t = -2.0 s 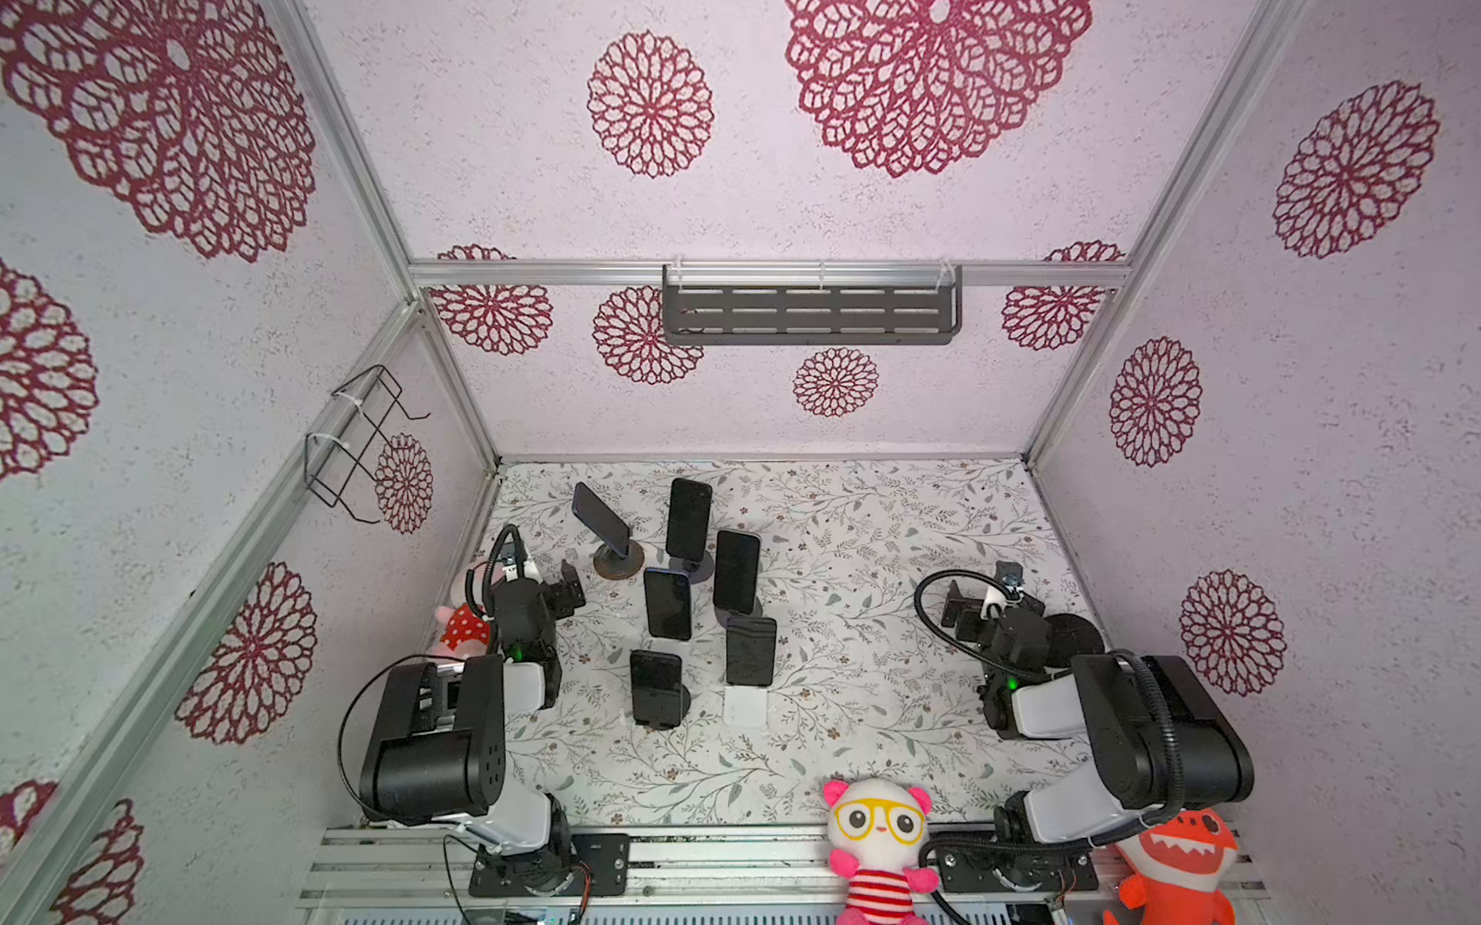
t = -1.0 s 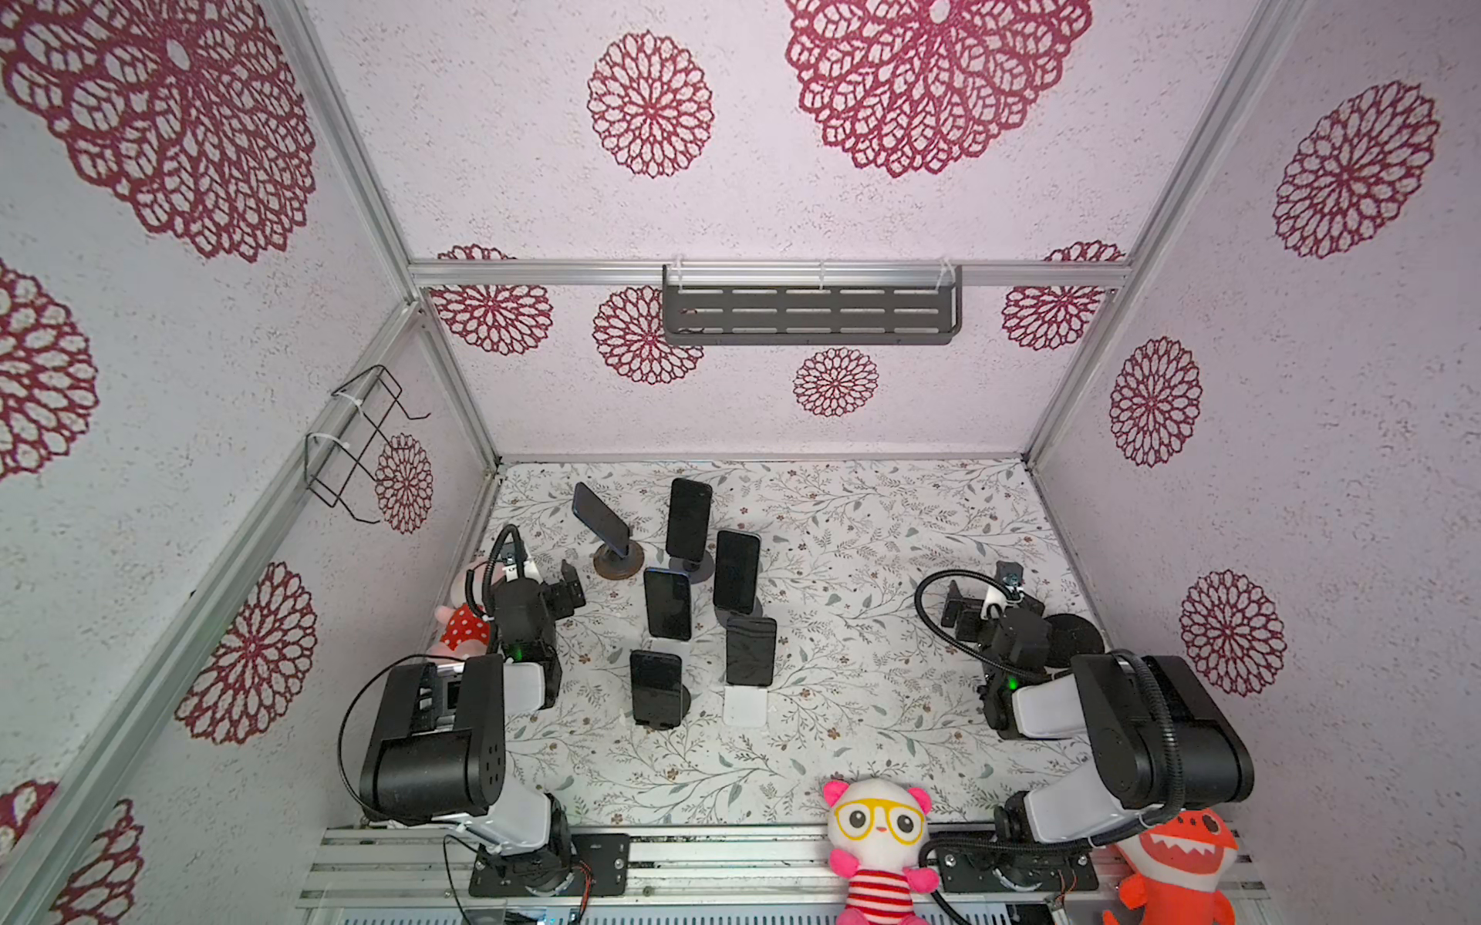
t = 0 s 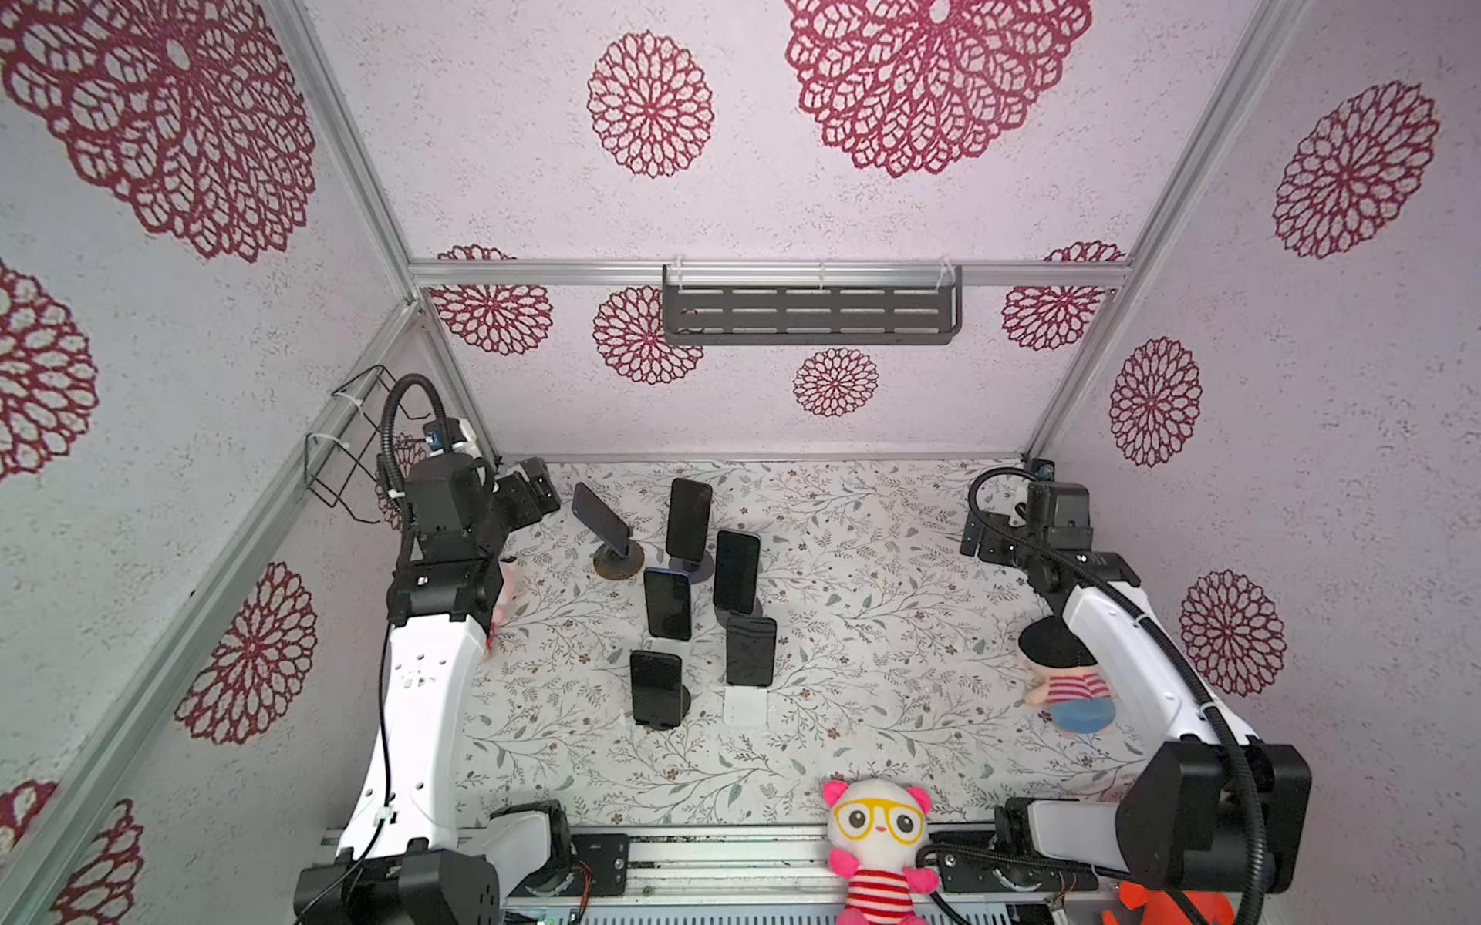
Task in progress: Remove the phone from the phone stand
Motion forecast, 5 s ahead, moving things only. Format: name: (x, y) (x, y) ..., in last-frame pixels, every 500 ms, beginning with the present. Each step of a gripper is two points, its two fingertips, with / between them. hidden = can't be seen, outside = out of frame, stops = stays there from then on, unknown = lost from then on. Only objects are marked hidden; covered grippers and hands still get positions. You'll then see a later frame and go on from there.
black phone: (602, 516) (602, 516) (602, 516) (601, 512) (597, 495) (594, 479) (625, 458) (720, 474) (782, 499) stops
robot's left gripper: (478, 489)/(543, 464) (538, 512)/(585, 488) (554, 508)/(584, 493) (576, 509)/(590, 503) (581, 507)/(586, 504) (575, 478)/(580, 476) (590, 444)/(594, 441) (681, 461)/(683, 458) (740, 487)/(742, 483) (741, 486)/(742, 482) (752, 491)/(753, 487)
robot's right gripper: (967, 526)/(1030, 538) (917, 547)/(973, 553) (914, 556)/(969, 563) (911, 562)/(966, 570) (909, 562)/(965, 570) (906, 561)/(961, 568) (895, 545)/(944, 546) (883, 533)/(922, 515) (874, 532)/(899, 493) (810, 515)/(831, 466) (774, 523)/(796, 480)

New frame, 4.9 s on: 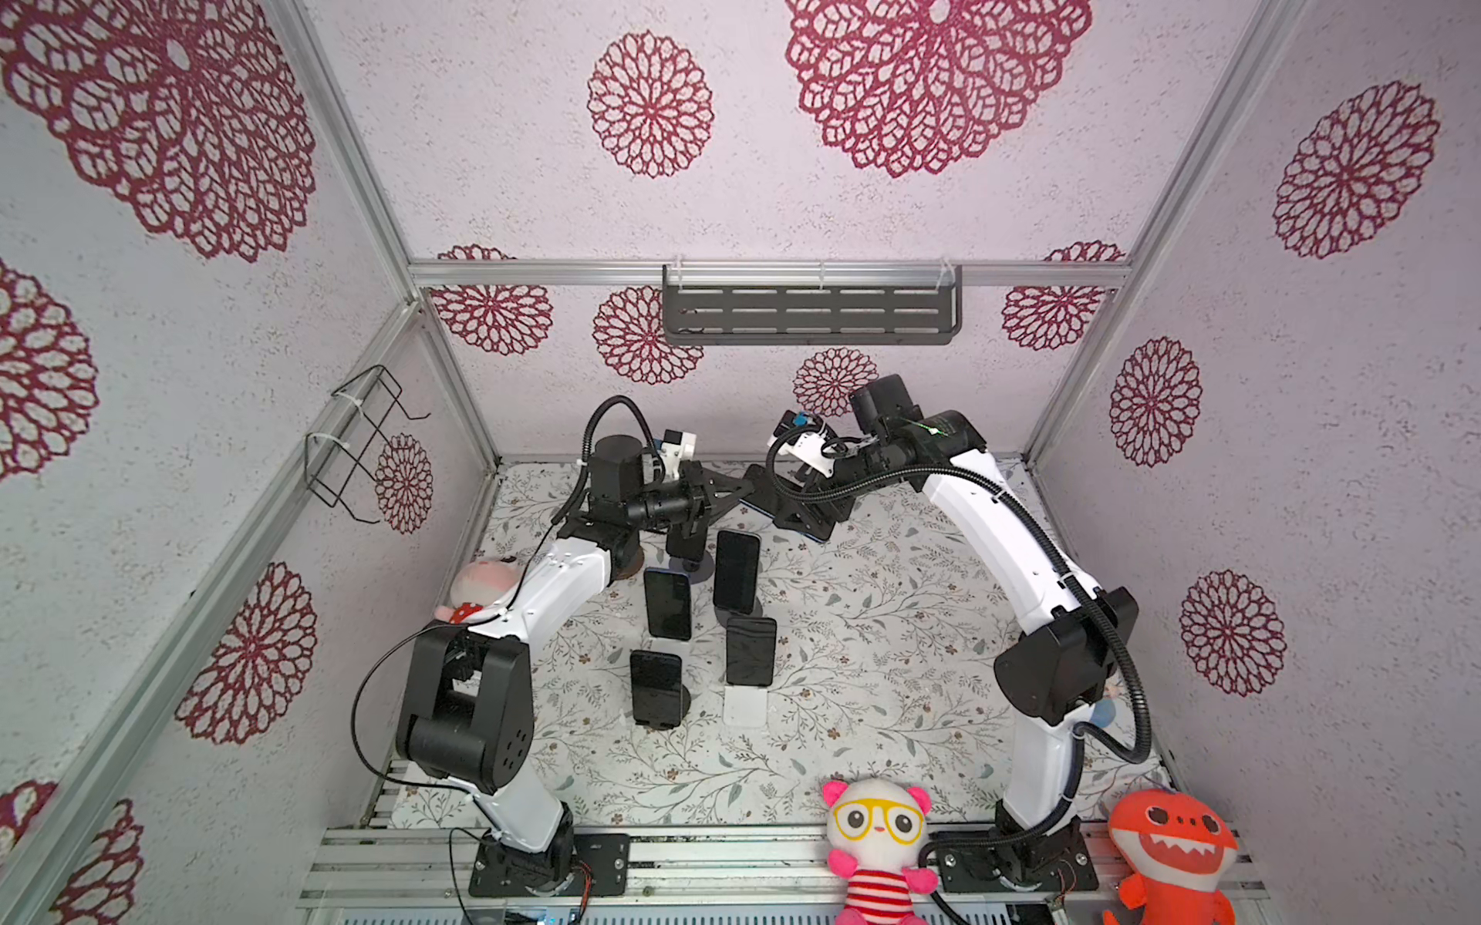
black phone: (787, 502) (789, 499) (786, 498) (785, 499) (797, 495) (841, 491) (839, 517) (806, 532) stops
robot's left gripper: (750, 491)/(751, 487) (753, 487)/(754, 483) (752, 485)/(753, 481) (751, 486)/(752, 481) (748, 491)/(755, 474) (665, 463)/(681, 447) (623, 506)/(649, 493) (610, 516)/(641, 506) stops
robot's right gripper: (777, 523)/(798, 479) (771, 519)/(793, 479) (769, 519)/(787, 489) (765, 521)/(785, 492) (771, 513)/(795, 486) (818, 493)/(856, 484) (813, 507)/(851, 512) (781, 527)/(817, 531) stops

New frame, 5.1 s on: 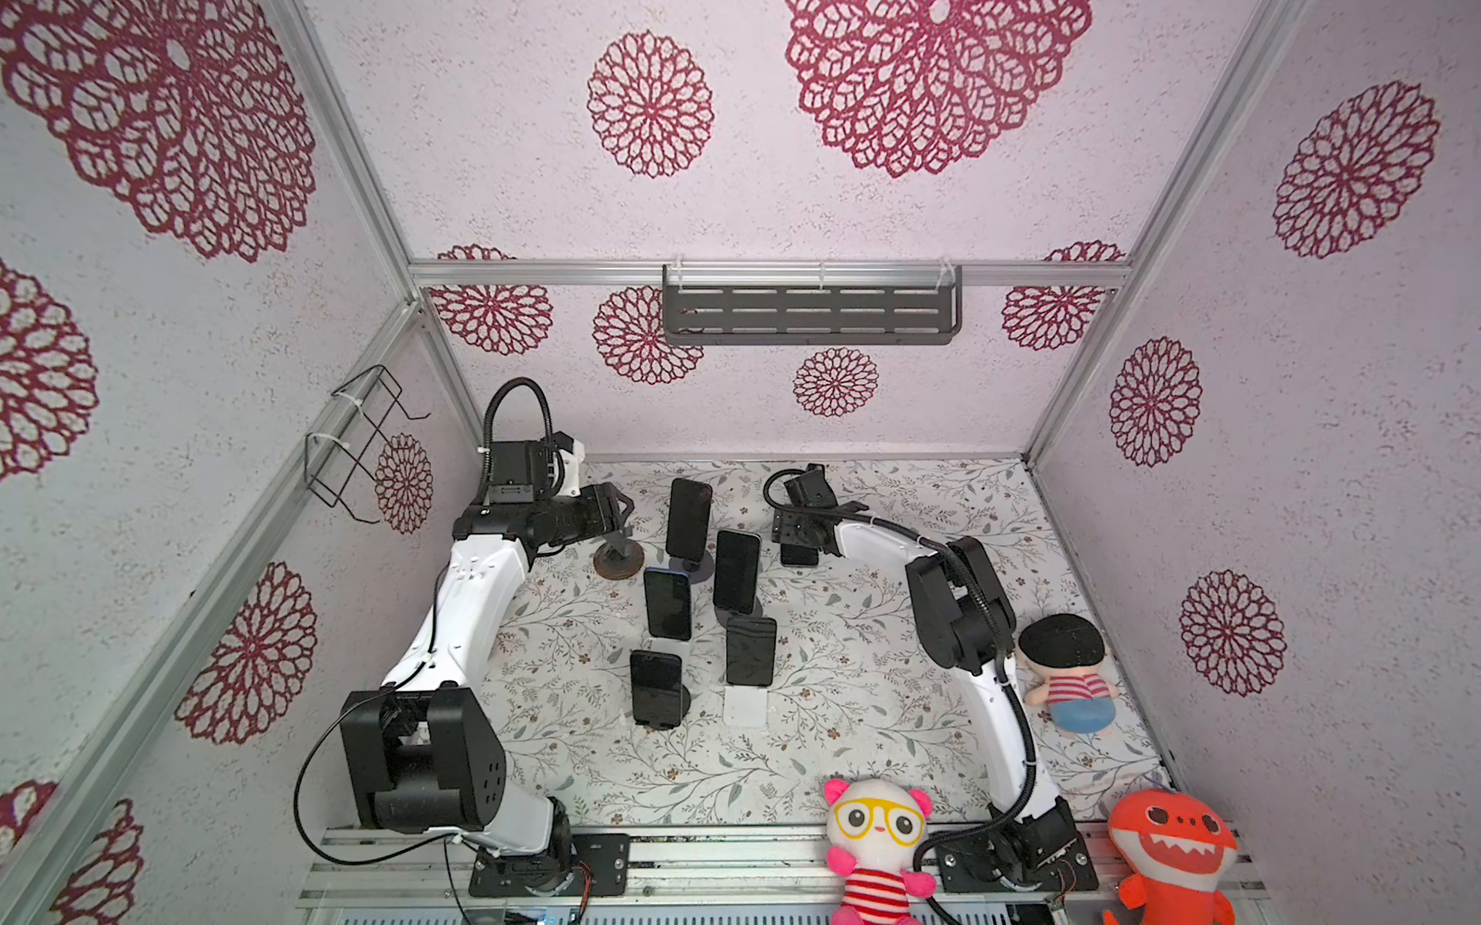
black phone: (687, 518) (687, 518) (687, 518) (687, 518) (687, 518) (687, 518) (688, 519) (689, 516) (682, 494) (678, 475) (720, 536)
robot's left gripper: (600, 515)/(632, 505) (602, 520)/(638, 512) (626, 492)/(678, 496) (657, 475)/(710, 484) (668, 484)/(721, 493) (673, 493)/(720, 501) (674, 504)/(717, 510) (674, 504)/(713, 510) (668, 477)/(710, 482) (650, 451)/(699, 450) (705, 532)/(745, 518)
robot's right gripper: (780, 524)/(819, 529) (781, 516)/(829, 519) (835, 517)/(886, 518) (860, 546)/(914, 544) (867, 553)/(921, 551) (870, 553)/(924, 552) (872, 551)/(926, 550) (873, 551)/(926, 550) (870, 552)/(923, 550) (845, 522)/(891, 517) (769, 517)/(792, 511)

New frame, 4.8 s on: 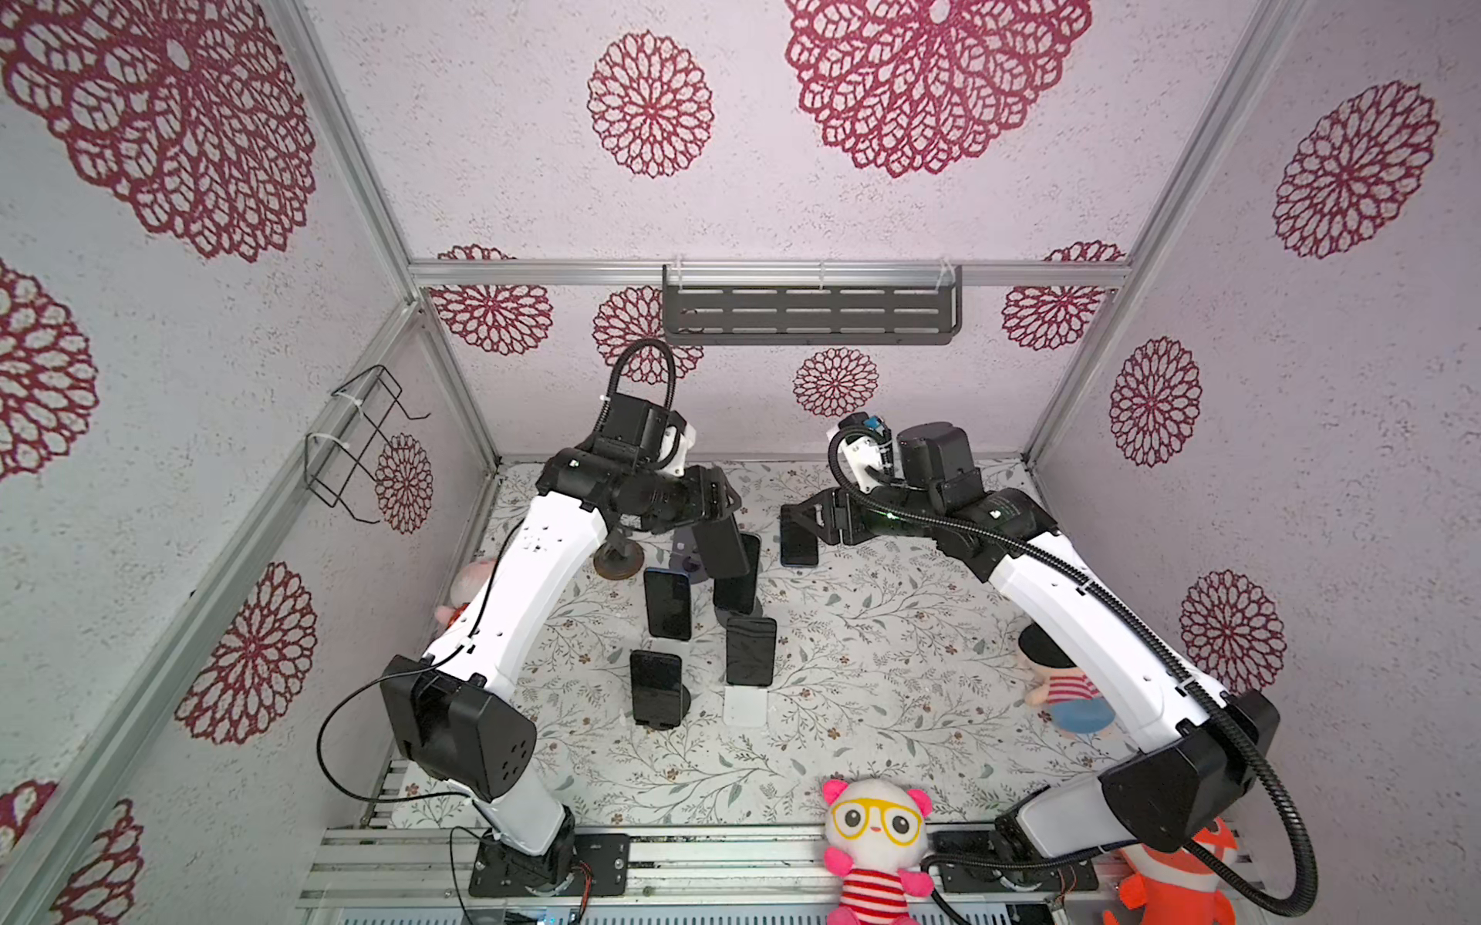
black phone: (715, 534) (729, 540) (733, 537) (730, 538) (731, 537) (740, 523) (791, 490) (869, 487) (881, 509) (857, 531) (835, 533)
robot's left gripper: (696, 514)/(738, 503) (711, 523)/(750, 507) (712, 519)/(750, 503) (710, 520)/(748, 503) (711, 518)/(753, 499) (708, 512)/(755, 490) (691, 505)/(741, 487) (654, 504)/(709, 491) (625, 525)/(685, 517) (608, 559)/(671, 552) (607, 562)/(669, 554)
robot's right gripper: (793, 513)/(820, 506) (745, 537)/(761, 532) (738, 532)/(746, 530) (735, 533)/(738, 532) (737, 532)/(740, 531) (746, 529)/(750, 529) (791, 497)/(795, 497) (888, 489)/(892, 490) (899, 519)/(902, 521) (861, 531)/(864, 533) (843, 532)/(846, 535)

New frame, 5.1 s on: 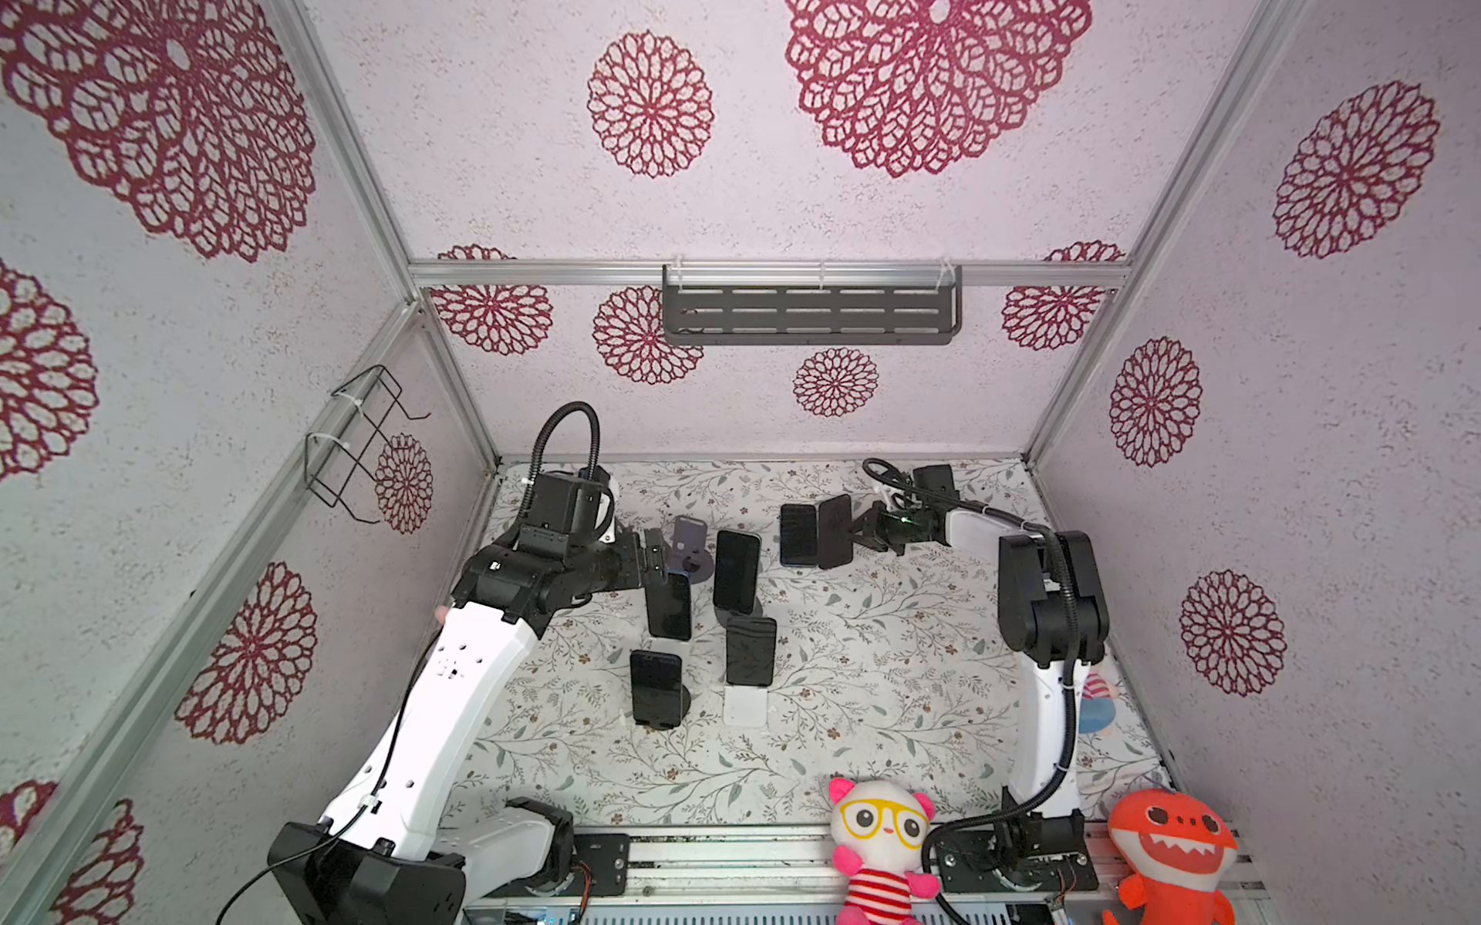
robot's left gripper: (607, 562)/(669, 554) (608, 564)/(670, 556) (608, 562)/(670, 554) (606, 565)/(668, 557) (610, 571)/(672, 564) (645, 547)/(707, 547) (704, 528)/(762, 535) (714, 530)/(770, 541) (715, 542)/(770, 553) stops
robot's right gripper: (843, 532)/(845, 534) (842, 529)/(847, 533) (842, 531)/(853, 539) (839, 528)/(858, 540) (842, 523)/(867, 536) (854, 512)/(885, 525) (865, 534)/(896, 546) stops

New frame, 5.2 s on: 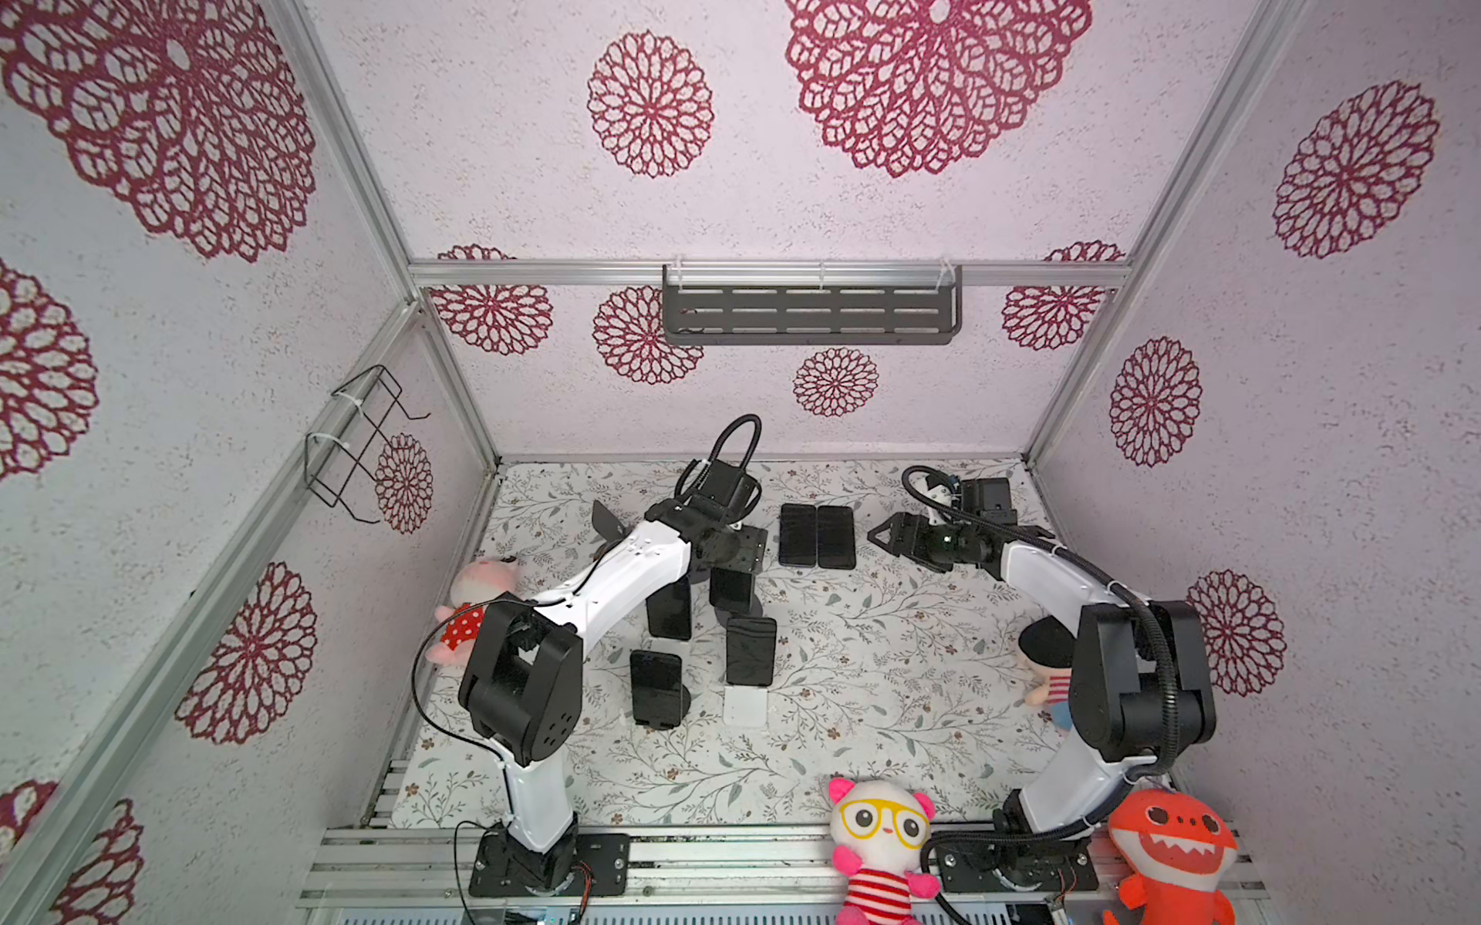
black phone: (734, 567) (745, 532) (759, 548) (761, 552) (765, 546) (764, 544) (784, 529) (833, 513) (904, 508) (910, 519) (899, 532)
robot's left gripper: (714, 544)/(758, 552) (724, 505)/(770, 510) (739, 523)/(781, 517) (740, 524)/(779, 513) (742, 523)/(781, 511) (742, 523)/(781, 510) (737, 513)/(785, 498) (712, 492)/(764, 483) (691, 493)/(743, 486) (666, 513)/(718, 505) (657, 516)/(708, 506)
robot's right gripper: (870, 536)/(900, 549) (877, 523)/(901, 529) (814, 543)/(828, 540) (774, 557)/(789, 552) (771, 554)/(775, 552) (770, 553)/(774, 551) (787, 536)/(790, 535) (836, 523)/(841, 523) (908, 521)/(912, 521) (932, 534)/(936, 535) (904, 541)/(908, 544)

